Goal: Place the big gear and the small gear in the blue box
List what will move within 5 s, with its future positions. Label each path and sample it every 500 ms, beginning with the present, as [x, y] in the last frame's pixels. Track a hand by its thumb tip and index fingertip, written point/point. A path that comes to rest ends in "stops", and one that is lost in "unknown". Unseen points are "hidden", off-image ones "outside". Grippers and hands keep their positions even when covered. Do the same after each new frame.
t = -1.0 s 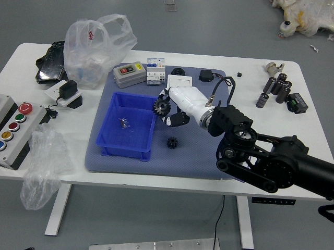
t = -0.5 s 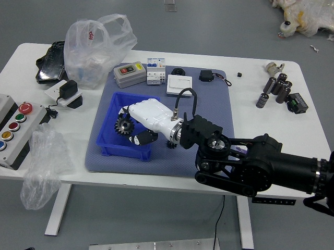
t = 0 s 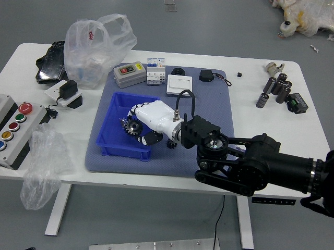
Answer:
big black gear: [133, 128] [136, 142] stops
small black gear: [172, 143] [172, 143] [172, 143] [172, 143] [172, 143] [172, 141] [170, 128] [153, 111] [134, 123] [136, 137] [137, 139]
white and black robot hand: [139, 139]/[128, 118] [138, 141]/[125, 117] [142, 133]/[135, 106] [163, 137]/[161, 111] [169, 149]/[167, 123] [171, 151]/[168, 131] [175, 135]/[166, 124] [159, 119]/[149, 105] [141, 129]/[128, 115] [140, 142]/[127, 121] [138, 129]/[129, 106]

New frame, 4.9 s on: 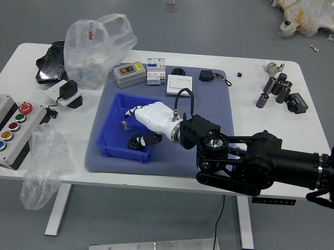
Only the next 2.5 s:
white and black robot hand: [136, 139]/[125, 117] [146, 86]/[142, 65] [190, 76]/[183, 63] [237, 63]/[227, 58] [274, 56]/[261, 55] [286, 61]/[267, 61]

